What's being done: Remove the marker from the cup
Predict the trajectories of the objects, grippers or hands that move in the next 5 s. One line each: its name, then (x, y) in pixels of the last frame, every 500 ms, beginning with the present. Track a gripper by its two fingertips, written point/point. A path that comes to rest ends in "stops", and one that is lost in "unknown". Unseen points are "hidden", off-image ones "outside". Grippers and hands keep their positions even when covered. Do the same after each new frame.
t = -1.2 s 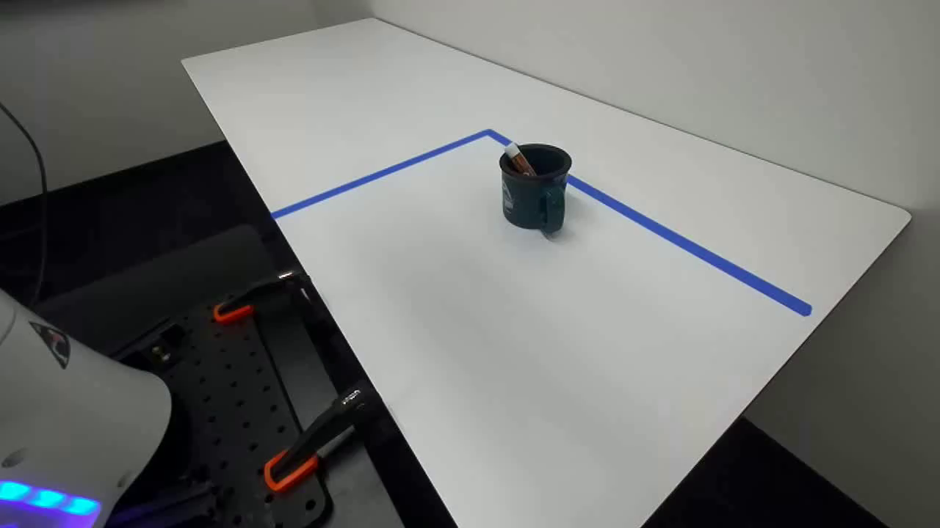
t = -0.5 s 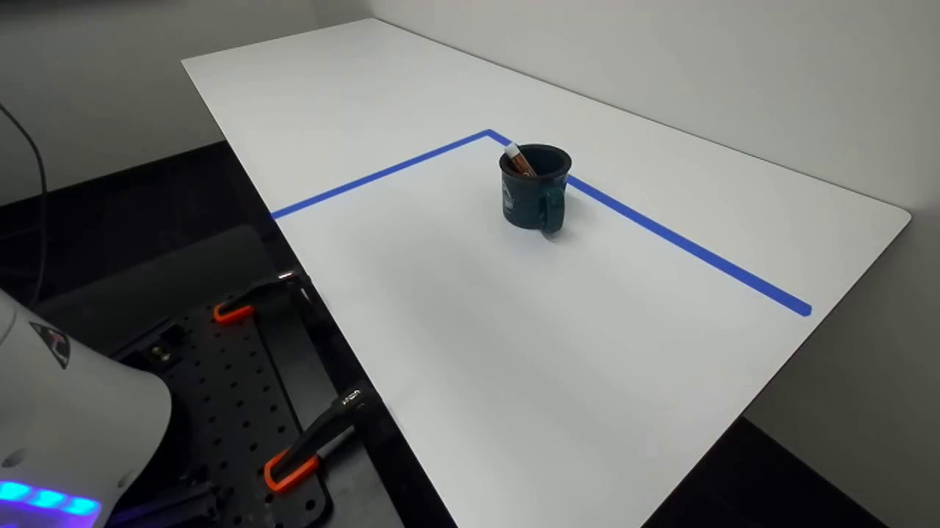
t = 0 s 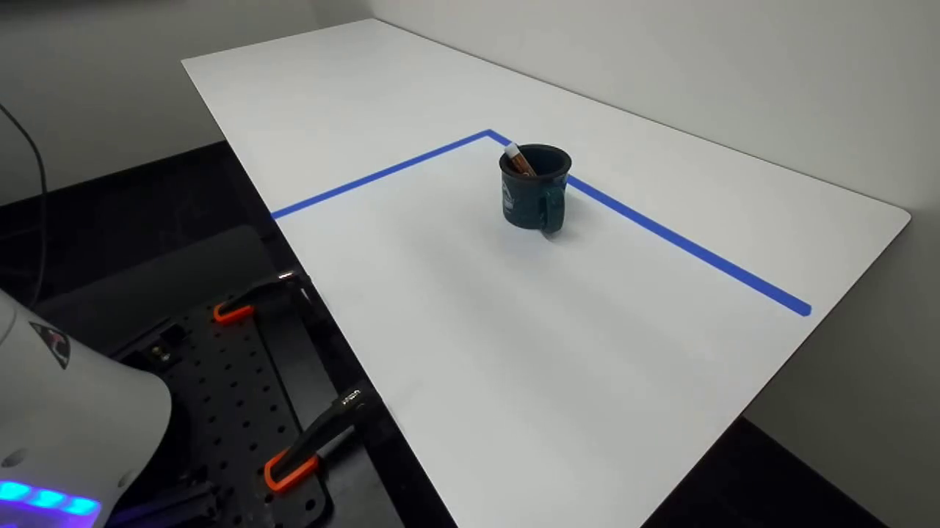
gripper: outside outside (483, 62)/(496, 32) (500, 118)/(516, 83) (506, 153)/(516, 117) (521, 159)/(530, 123) (533, 163)/(540, 129) (529, 172)/(534, 148) (522, 172)/(526, 158) (516, 175)/(518, 167) (518, 165)/(520, 158)

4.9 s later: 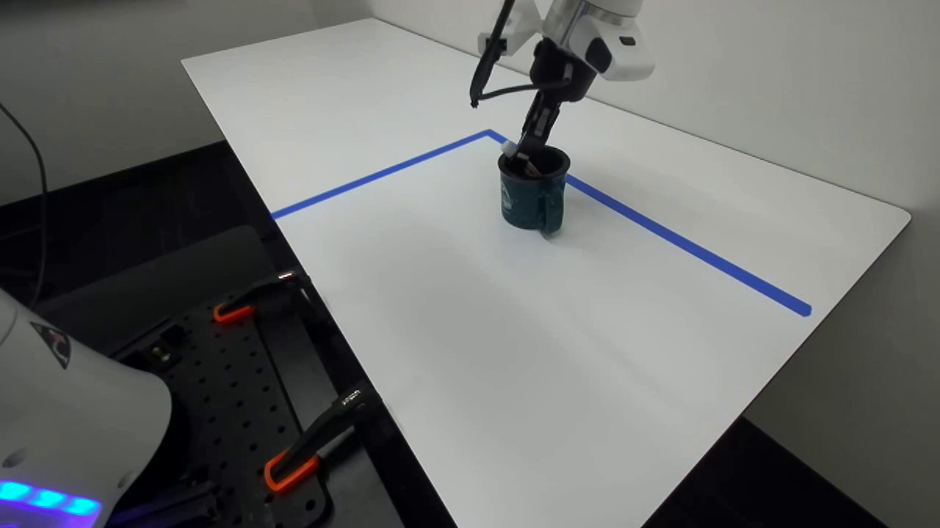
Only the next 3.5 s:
brown and white marker: (530, 175) (516, 119) (483, 107) (452, 166) (474, 197) (480, 216) (479, 227) (479, 227)
gripper: (518, 169)/(520, 162) (503, 110)/(505, 104) (468, 97)/(475, 94) (434, 155)/(444, 153) (457, 186)/(466, 182) (462, 203)/(470, 198) (461, 211)/(477, 201) (463, 173)/(496, 147)

